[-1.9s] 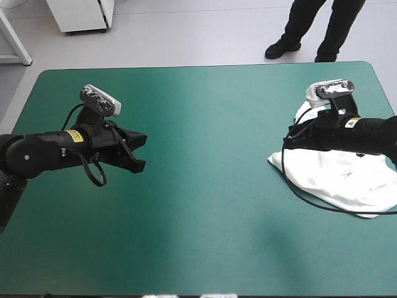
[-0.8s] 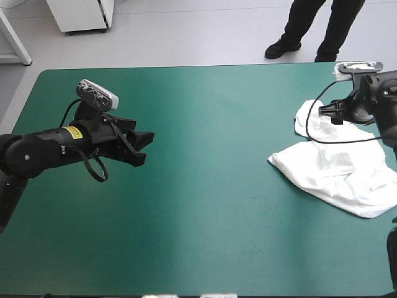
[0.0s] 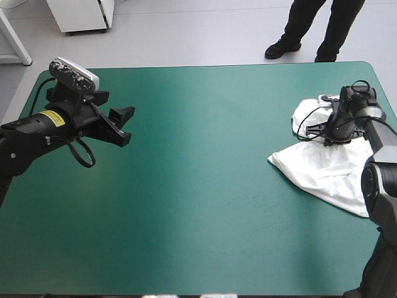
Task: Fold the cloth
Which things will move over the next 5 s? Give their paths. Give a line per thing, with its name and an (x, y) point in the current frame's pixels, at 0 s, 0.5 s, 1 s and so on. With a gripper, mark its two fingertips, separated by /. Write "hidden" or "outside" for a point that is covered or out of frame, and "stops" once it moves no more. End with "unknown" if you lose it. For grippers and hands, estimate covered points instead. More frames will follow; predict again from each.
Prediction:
white T-shirt: (337, 164) (301, 162) (244, 175) (221, 185) stops
left gripper: (109, 93)/(135, 108) (79, 85)/(109, 99) (63, 88)/(95, 102) (55, 91)/(88, 105) (55, 97)/(86, 112) (86, 111)/(106, 126) (112, 126)/(124, 140) (121, 143)/(135, 152) (130, 156)/(145, 163) (136, 160)/(144, 164) (141, 164)/(143, 165)
right gripper: (327, 143)/(329, 132) (284, 144)/(285, 142) (216, 165)/(218, 163) (190, 174)/(195, 168) (200, 169)/(210, 156) (263, 165)/(264, 146) (315, 164)/(308, 140) (318, 169)/(311, 144) (311, 174)/(304, 150) (301, 174)/(298, 154) (290, 174)/(291, 159)

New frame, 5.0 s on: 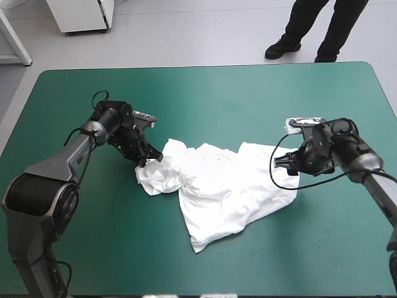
white T-shirt: (218, 186) (218, 186) (217, 183) (212, 164) (203, 120) (210, 138) (221, 174) (220, 179) (221, 184) stops
left gripper: (141, 164)/(143, 165) (141, 164)/(143, 165) (139, 156)/(141, 157) (116, 117)/(118, 119) (49, 59)/(50, 63) (29, 53)/(30, 57) (69, 77)/(70, 80) (134, 99)/(135, 101) (155, 113)/(157, 114) (154, 108)/(160, 108) (132, 109)/(147, 104)
right gripper: (291, 174)/(292, 158) (282, 174)/(285, 163) (289, 162)/(290, 160) (305, 115)/(306, 112) (350, 52)/(352, 47) (362, 41)/(365, 35) (333, 66)/(335, 61) (289, 95)/(289, 92) (278, 111)/(278, 109) (282, 113)/(282, 107) (287, 127)/(285, 109)

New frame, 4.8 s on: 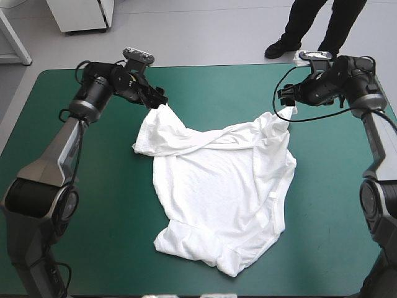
white T-shirt: (221, 184) (221, 184) (221, 184) (221, 184) (221, 184) (221, 184) (221, 183) (220, 177) (219, 130) (235, 121) (225, 151)
left gripper: (149, 106)/(163, 101) (109, 113)/(125, 111) (100, 132)/(117, 135) (114, 137)/(129, 141) (128, 142)/(141, 146) (142, 147)/(151, 150) (146, 145)/(148, 147) (140, 134)/(142, 136) (113, 80)/(114, 83) (67, 71)/(68, 75) (67, 98)/(69, 101)
right gripper: (288, 105)/(290, 91) (285, 158)/(279, 136) (276, 223)/(274, 203) (274, 224)/(273, 210) (272, 225)/(272, 217) (270, 226)/(272, 223) (270, 221)/(271, 219) (278, 194)/(278, 191) (301, 100)/(301, 96) (357, 39)/(358, 34) (318, 67)/(319, 61)

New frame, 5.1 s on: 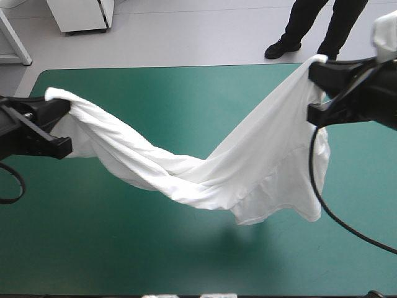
white T-shirt: (222, 156) (206, 169) (210, 173) stops
left gripper: (69, 102)/(70, 106) (113, 139)/(115, 141) (134, 146)/(137, 148) (134, 145)/(138, 147) (110, 138)/(123, 139) (115, 153)/(128, 152) (129, 138)/(142, 144) (137, 137)/(148, 143) (139, 139)/(146, 143) (142, 142)/(145, 143) (142, 142)/(145, 143)
right gripper: (309, 73)/(310, 68) (274, 120)/(274, 117) (261, 129)/(262, 126) (262, 137)/(263, 133) (276, 135)/(269, 116) (306, 188)/(296, 165) (307, 197)/(298, 173) (304, 198)/(296, 175) (298, 207)/(291, 186) (293, 215)/(286, 196) (282, 214)/(279, 201)

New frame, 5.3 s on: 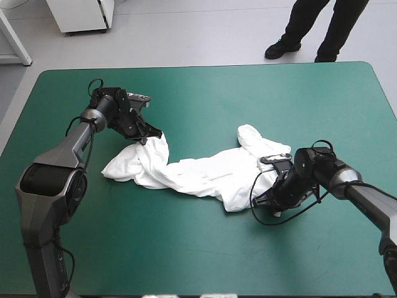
white T-shirt: (210, 172) (206, 168) (223, 139) (238, 127) (228, 166) (205, 175) (198, 177) stops
left gripper: (142, 142)/(145, 143) (140, 135)/(142, 136) (120, 95)/(121, 97) (51, 58)/(54, 63) (40, 58)/(42, 64) (118, 90)/(120, 92) (136, 104)/(144, 107) (133, 108)/(149, 113) (162, 166)/(182, 180) (189, 230)/(201, 248) (204, 251)/(208, 271)
right gripper: (275, 211)/(275, 202) (277, 176)/(277, 173) (294, 89)/(294, 85) outside (349, 74)/(353, 70) (275, 96)/(276, 93) (260, 106)/(260, 98) (265, 107)/(263, 91) (299, 105)/(293, 82) (319, 146)/(313, 121) (321, 148)/(314, 124)

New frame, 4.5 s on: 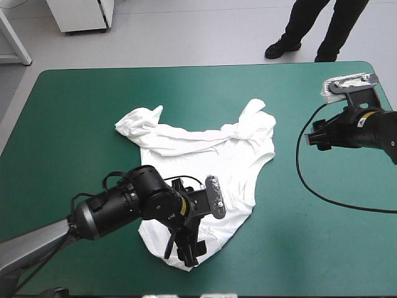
white T-shirt: (197, 179) (197, 179) (197, 179) (197, 179) (197, 179) (197, 179) (201, 152) (202, 108) (188, 108) (199, 111) (188, 121)
left gripper: (191, 235)/(202, 253) (205, 251)/(209, 271) (212, 248)/(213, 255) (212, 247)/(213, 251) (212, 246)/(213, 249) (212, 246)/(213, 249) (183, 183)/(183, 186) (116, 83)/(117, 87) (34, 29)/(35, 33) (33, 33)/(34, 37) (72, 13)/(74, 16)
right gripper: (321, 148)/(314, 124) (320, 148)/(313, 124) (306, 146)/(299, 124) (277, 145)/(276, 127) (263, 146)/(264, 135) (264, 150)/(265, 147) (279, 118)/(279, 116) (303, 60)/(304, 55) (333, 17)/(335, 11) (342, 33)/(344, 26) (300, 45)/(301, 39)

